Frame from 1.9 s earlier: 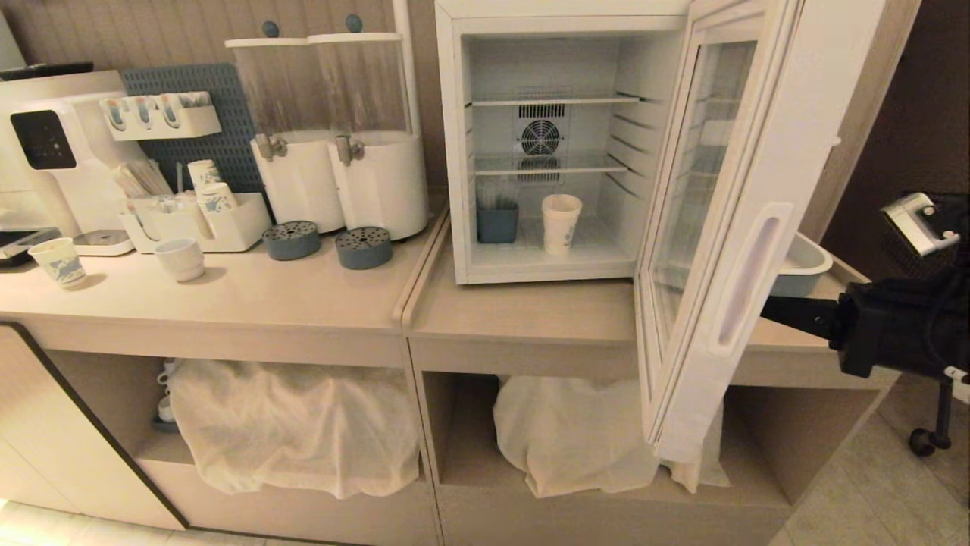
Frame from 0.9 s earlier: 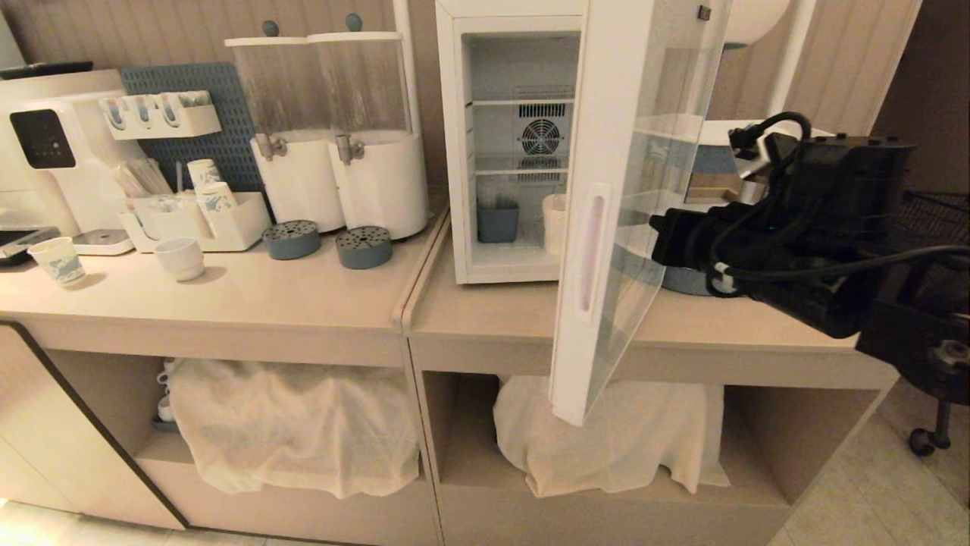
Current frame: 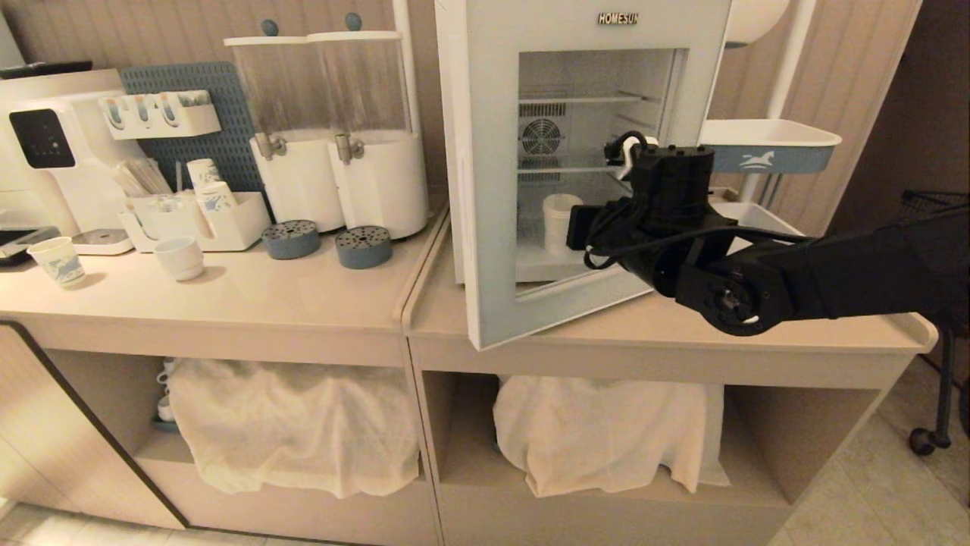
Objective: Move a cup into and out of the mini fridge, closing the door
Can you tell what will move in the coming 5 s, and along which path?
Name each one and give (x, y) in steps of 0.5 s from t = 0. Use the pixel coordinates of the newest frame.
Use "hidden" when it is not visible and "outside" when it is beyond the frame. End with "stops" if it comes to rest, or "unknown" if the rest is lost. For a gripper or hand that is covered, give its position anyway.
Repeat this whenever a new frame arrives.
robot's right gripper: (585, 218) (574, 193) (562, 211) (586, 206) (724, 130) outside stops

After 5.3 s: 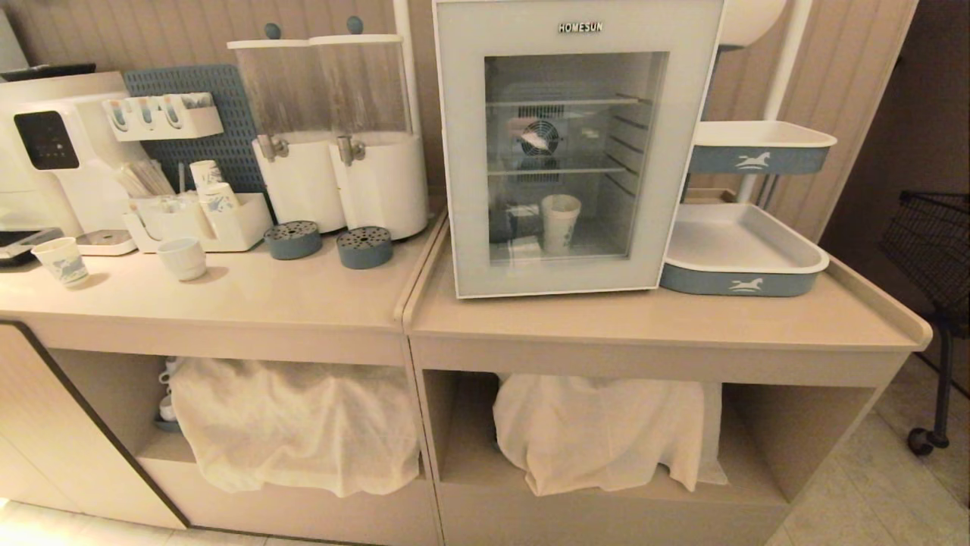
mini fridge glass door: (573, 146) (607, 147) (669, 147) (724, 147) (730, 146) (750, 146) (772, 146) (775, 146) (772, 146) (726, 146) (670, 146)

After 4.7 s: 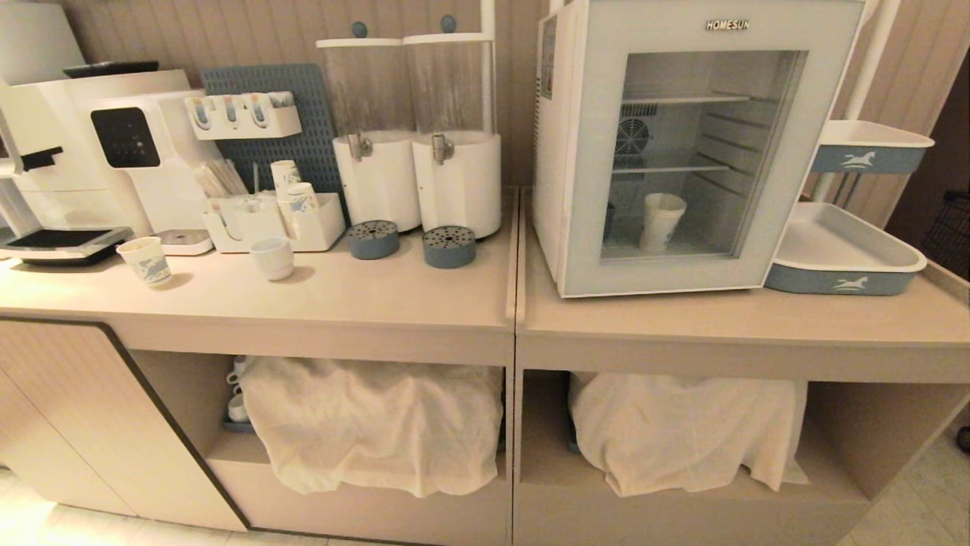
mini fridge glass door: (705, 146) (652, 146) (605, 149) (611, 162) (631, 173) stops
robot's left gripper: outside outside outside outside outside outside outside outside outside outside (114, 305)

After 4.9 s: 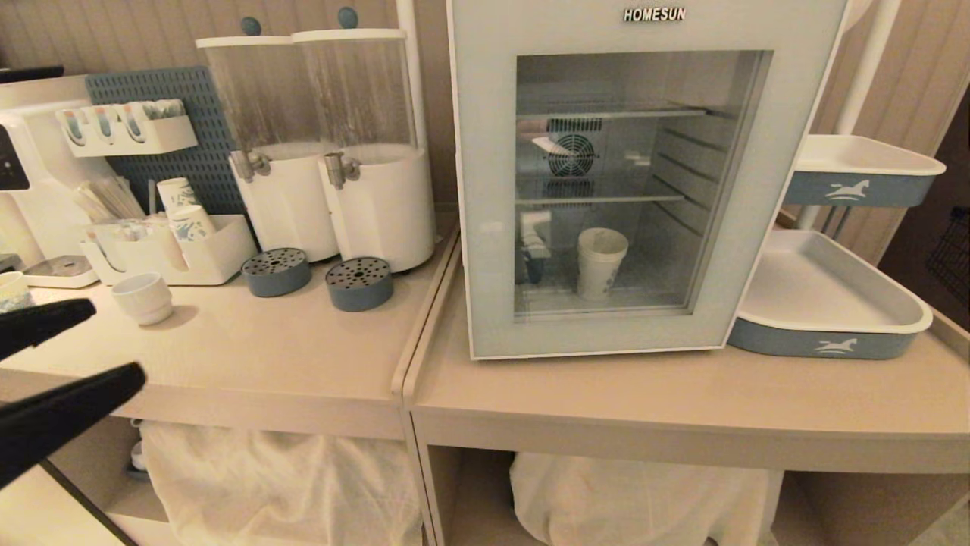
mini fridge glass door: (634, 174) (634, 174) (634, 174) (634, 174) (634, 174) (634, 174) (637, 174) (646, 178) (664, 184) (702, 220) (783, 252)
robot's left gripper: (64, 350) (212, 235) (331, 239) (404, 218) (423, 223) (437, 232) (452, 245) (456, 262) (480, 268) (550, 322) (590, 380)

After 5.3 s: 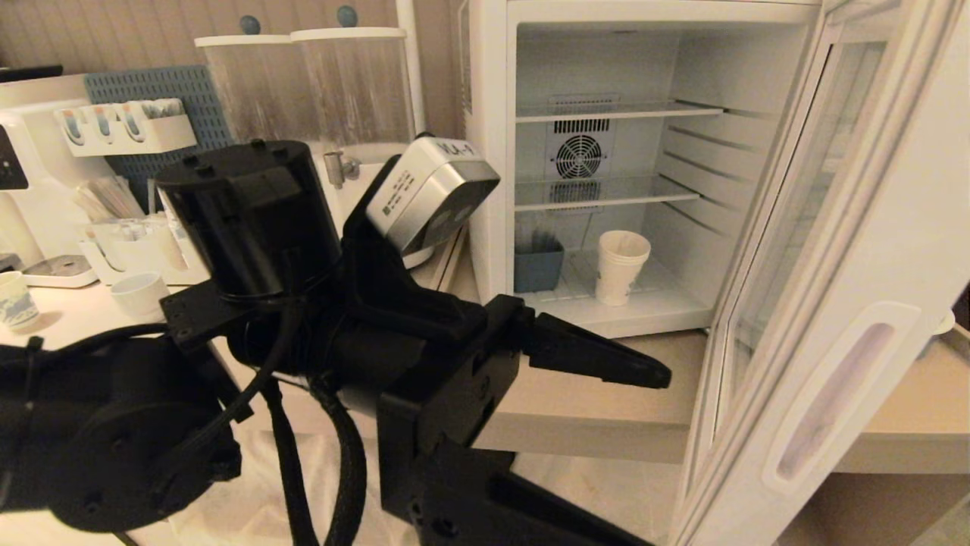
mini fridge glass door: (831, 267) (843, 270) (843, 270) (843, 270) (843, 270) (843, 270) (852, 271) (879, 277) (883, 279) (876, 279) (874, 279)
robot's left gripper: (619, 431) outside outside outside outside (686, 399) (782, 448) outside outside outside (204, 215)

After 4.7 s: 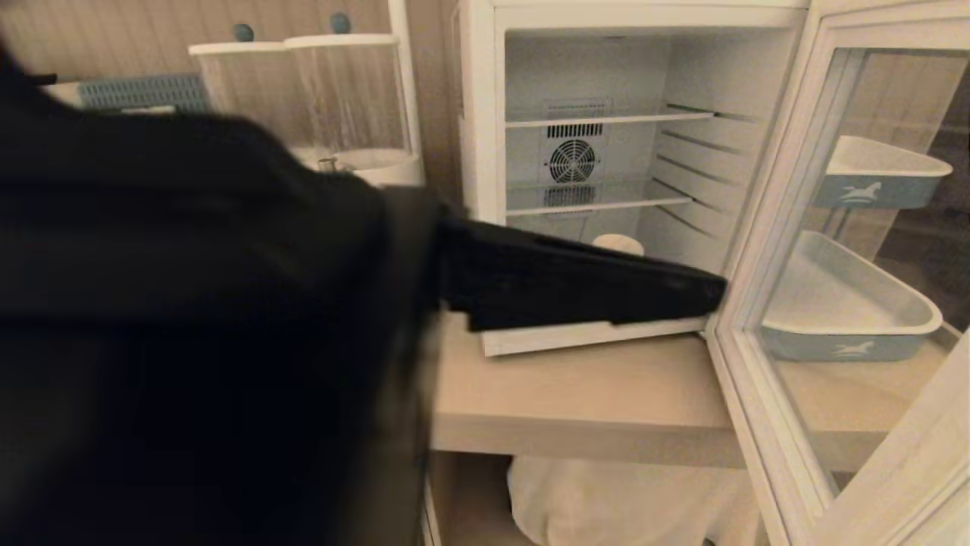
robot's left gripper: (793, 431) outside outside outside outside outside outside outside stops

